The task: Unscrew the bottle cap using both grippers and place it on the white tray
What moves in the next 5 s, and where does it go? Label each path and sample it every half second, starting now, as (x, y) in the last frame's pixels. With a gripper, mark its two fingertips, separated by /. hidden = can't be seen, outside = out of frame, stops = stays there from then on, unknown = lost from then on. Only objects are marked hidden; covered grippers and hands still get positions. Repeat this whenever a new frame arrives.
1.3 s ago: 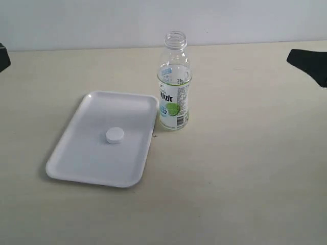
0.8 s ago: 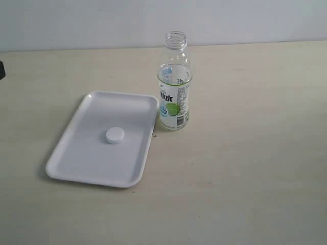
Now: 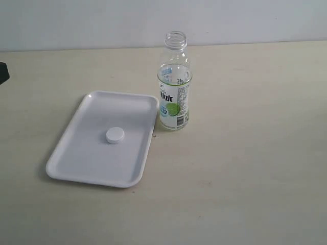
robot's left gripper: (7, 72)/(7, 73) (7, 73)/(7, 73) (7, 73)/(7, 73) (7, 73)/(7, 73) (7, 73)/(7, 73) (7, 73)/(7, 73) (7, 73)/(7, 73) (7, 73)/(7, 73) (3, 82)/(4, 82) outside outside

